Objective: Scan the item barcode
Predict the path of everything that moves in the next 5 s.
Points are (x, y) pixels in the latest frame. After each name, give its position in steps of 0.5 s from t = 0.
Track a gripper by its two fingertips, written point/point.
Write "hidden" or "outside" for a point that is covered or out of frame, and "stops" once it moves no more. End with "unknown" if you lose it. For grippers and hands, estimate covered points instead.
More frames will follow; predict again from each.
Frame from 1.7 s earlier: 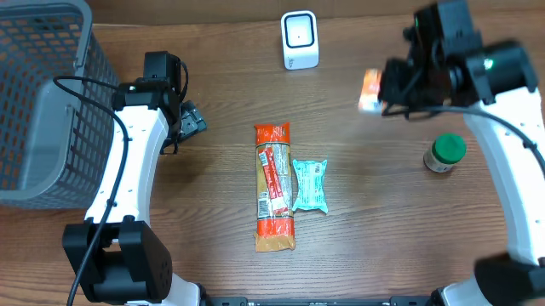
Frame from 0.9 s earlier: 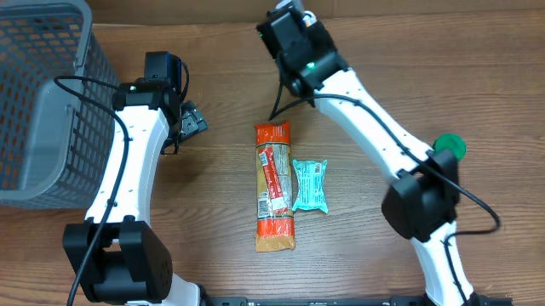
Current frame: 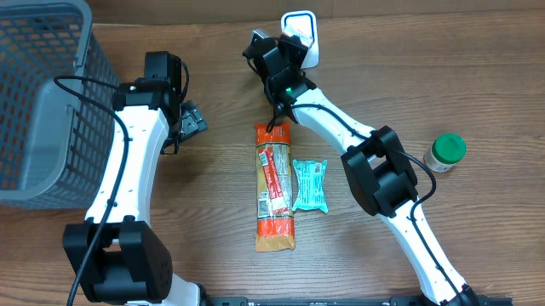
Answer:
small orange packet: (294, 38) (299, 23) (307, 24) (314, 14) (348, 64) (381, 123) (388, 152) (405, 156) (405, 156) (406, 156) hidden
right gripper: (285, 37)/(299, 39) (288, 23)/(302, 24) (297, 23)/(310, 25) (304, 15)/(317, 15) (338, 62)/(356, 62) (371, 119)/(393, 119) (377, 147)/(400, 147) (393, 148)/(415, 148) (392, 154)/(412, 152) (392, 157)/(411, 156) (350, 170)/(363, 161)

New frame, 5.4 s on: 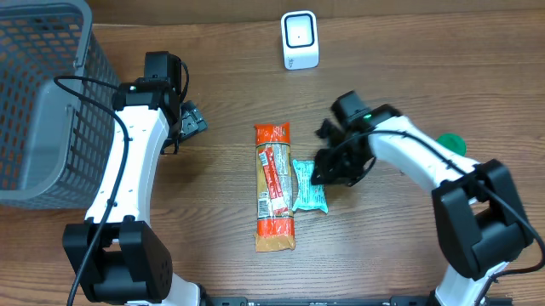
teal pouch: (310, 185) (310, 185) (310, 185) (319, 177) (332, 167) stops
right gripper: (313, 180)/(322, 165) (295, 183)/(317, 180) (299, 187)/(313, 183) (308, 179)/(320, 176) (324, 164)/(333, 162) (330, 155)/(333, 150) (321, 165)/(325, 162) (317, 167)/(320, 164) (308, 174)/(312, 170) (315, 165)/(318, 161) (326, 151)/(328, 148)

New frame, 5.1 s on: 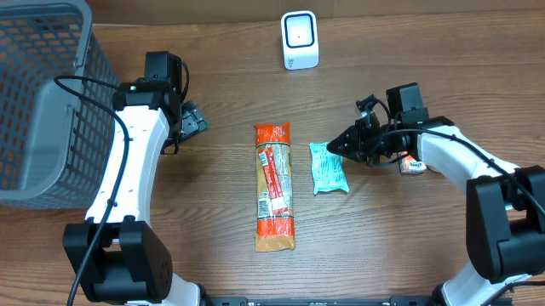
right gripper: (328, 149)/(330, 145) (331, 157)/(334, 153) (332, 163)/(336, 159) (333, 159)/(336, 155) (337, 159)/(341, 154) (334, 164)/(340, 157) (336, 163)/(341, 156) (337, 152)/(341, 147) (340, 152)/(344, 146) (343, 154)/(347, 148) (339, 162)/(344, 154)

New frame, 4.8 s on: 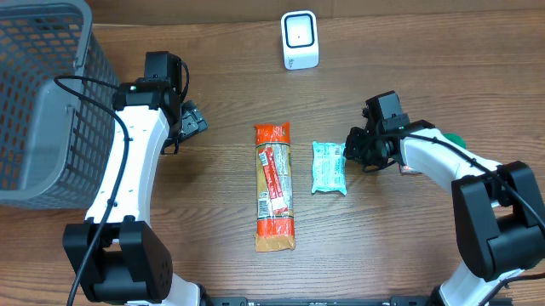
teal pouch: (329, 167) (329, 167) (329, 167) (327, 171) (326, 171) (332, 167) (342, 160) stops
right gripper: (344, 156)/(348, 149) (334, 170)/(340, 161) (324, 184)/(331, 173) (324, 188)/(327, 171) (327, 182)/(324, 162) (336, 182)/(332, 161) (348, 178)/(344, 157) (344, 167)/(339, 143) (349, 169)/(339, 156) (357, 177)/(339, 155) (356, 178)/(344, 159)

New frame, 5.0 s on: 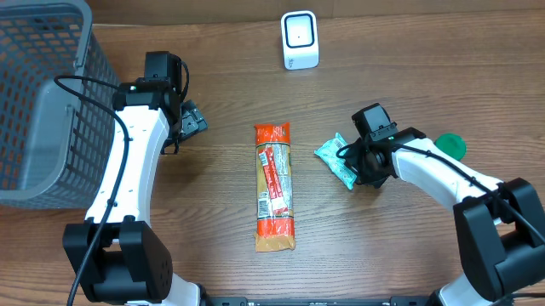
teal pouch: (342, 162) (337, 159) (332, 159) (328, 161) (324, 158) (325, 141) (333, 117) (321, 51) (320, 22) (323, 17) (314, 26)
right gripper: (356, 178)/(344, 159) (351, 173)/(339, 159) (347, 171)/(339, 160) (342, 169)/(340, 162) (339, 164)/(341, 159) (340, 146)/(342, 142) (348, 121)/(350, 116) (332, 57)/(334, 52) (320, 25)/(323, 22) (317, 18)/(322, 17) (309, 27)/(314, 26)

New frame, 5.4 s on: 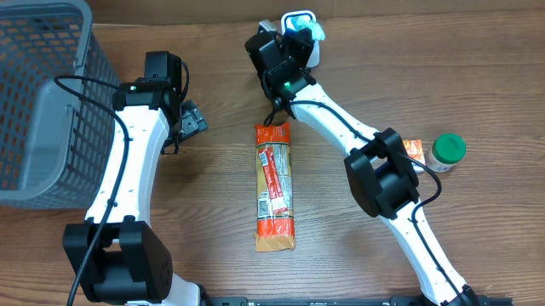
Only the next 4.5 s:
teal pouch: (307, 32) (306, 39) (306, 40) (308, 36) hidden hidden (371, 170) stops
right gripper: (302, 33)/(307, 32) (300, 45)/(305, 45) (300, 47)/(305, 47) (308, 38)/(313, 38) (334, 19)/(341, 17) (355, 82)/(368, 80) (376, 145)/(395, 144) (354, 150)/(376, 151) (324, 150)/(348, 151) (328, 168)/(351, 170)

